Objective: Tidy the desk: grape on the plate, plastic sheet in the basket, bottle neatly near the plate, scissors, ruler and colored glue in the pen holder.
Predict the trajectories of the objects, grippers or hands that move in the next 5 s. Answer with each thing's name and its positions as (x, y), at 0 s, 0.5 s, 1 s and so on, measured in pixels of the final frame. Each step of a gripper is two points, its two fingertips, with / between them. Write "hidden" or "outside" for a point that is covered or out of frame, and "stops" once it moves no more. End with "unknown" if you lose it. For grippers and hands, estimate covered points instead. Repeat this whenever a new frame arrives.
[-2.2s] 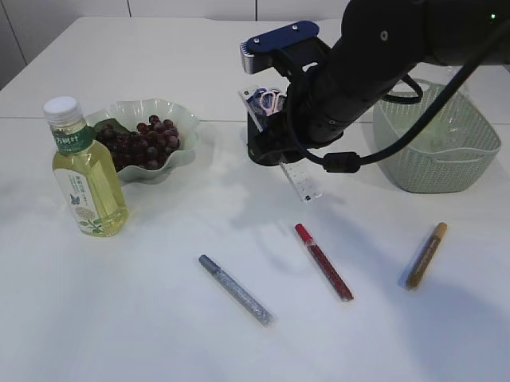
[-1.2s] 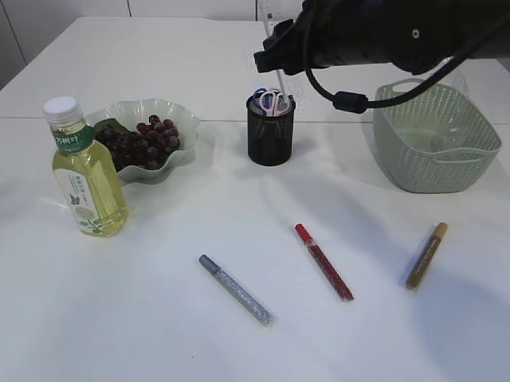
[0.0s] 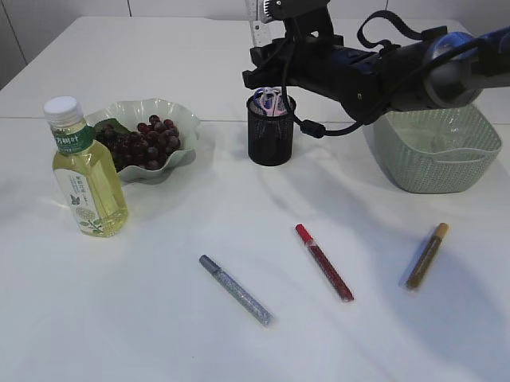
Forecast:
clear plastic ruler: (261, 44) (265, 49) (264, 68) (264, 70) (263, 91) (261, 117) stops
robot's right gripper: (256, 57)/(273, 50) (260, 66)/(276, 60) (258, 80)/(273, 74) (259, 85)/(275, 79) (258, 86)/(276, 79) (259, 84)/(279, 77) (297, 46)/(322, 41) (335, 100)/(366, 99) (332, 115)/(365, 119) (407, 212)/(447, 215) (430, 242)/(467, 253)

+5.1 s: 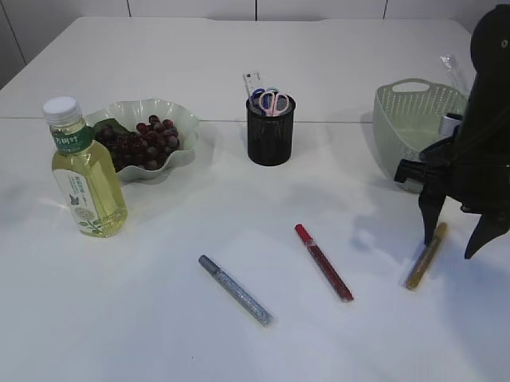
robot's right gripper: (432, 243)/(468, 255) (417, 219)/(447, 231) (415, 229)/(445, 241) (419, 234)/(449, 247) (418, 246)/(448, 257) (418, 246)/(447, 258) (418, 251)/(446, 262) (421, 253)/(444, 261) (421, 255)/(444, 264) (426, 256)/(435, 259) (424, 257)/(429, 258)

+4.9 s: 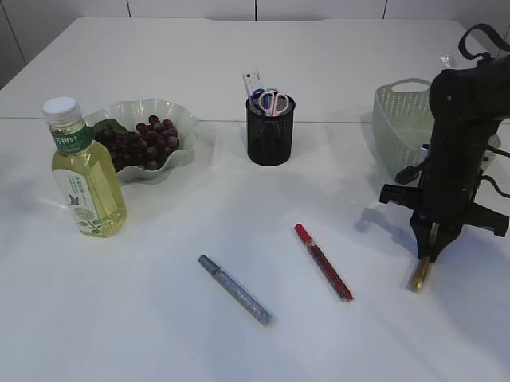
gold glitter glue pen: (426, 257) (421, 254) (395, 247) (368, 213) (380, 161) (369, 86) (310, 48) (284, 52) (280, 74) (274, 127) (272, 130)
robot's right gripper: (426, 256)/(431, 258) (419, 255)/(424, 256) (385, 246)/(390, 246) (359, 224)/(363, 223) (375, 171)/(379, 171) (379, 88)/(383, 87) (305, 48)/(310, 47) (279, 55)/(283, 54) (276, 74)/(279, 74) (268, 83)/(284, 80) (260, 54)/(280, 51)

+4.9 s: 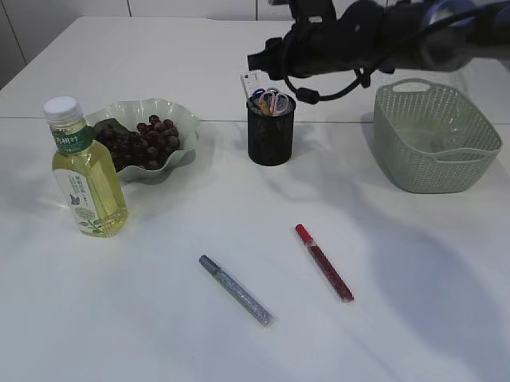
robot's right gripper: (262, 67)/(281, 64) (259, 68)/(279, 65) (279, 102)/(301, 100) (295, 131)/(318, 131) (323, 217)/(348, 210) (322, 252)/(344, 243) (304, 238)/(325, 230) (305, 253)/(325, 244) (306, 257)/(326, 248) (307, 263)/(327, 254) (308, 264)/(326, 256)

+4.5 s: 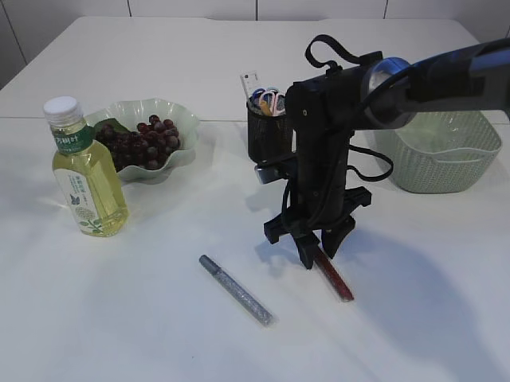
red glitter glue pen: (324, 262) (323, 262) (322, 263) (326, 256) (333, 235) (314, 170) (288, 96) (281, 42) (278, 38) (277, 56) (277, 75)
robot's right gripper: (308, 264)/(327, 255) (309, 264)/(325, 256) (314, 261)/(319, 258) (316, 259)/(320, 257) (322, 228)/(326, 226) (318, 197)/(322, 195) (282, 99)/(287, 97) (281, 38)/(285, 37) (270, 44)/(274, 42) (273, 53)/(277, 52) (271, 59)/(275, 57)

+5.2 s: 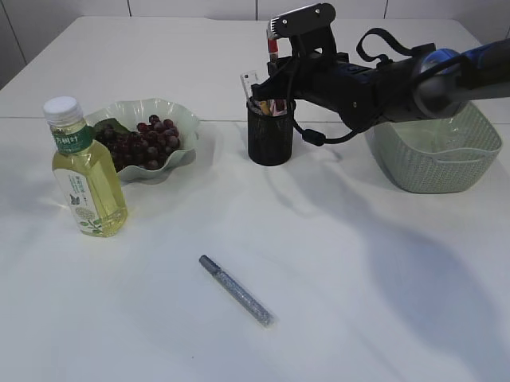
red glitter glue pen: (277, 83) (277, 83) (273, 127) (273, 128) (273, 128) (273, 128) hidden hidden hidden hidden hidden
robot's right gripper: (271, 69)/(274, 68) (271, 70)/(274, 69) (267, 72)/(278, 68) (267, 69)/(285, 63) (296, 48)/(318, 45) (300, 115)/(323, 111) (243, 182)/(265, 170) (206, 238)/(227, 224) (202, 256)/(222, 243) (209, 285)/(229, 272) (216, 282)/(235, 269)

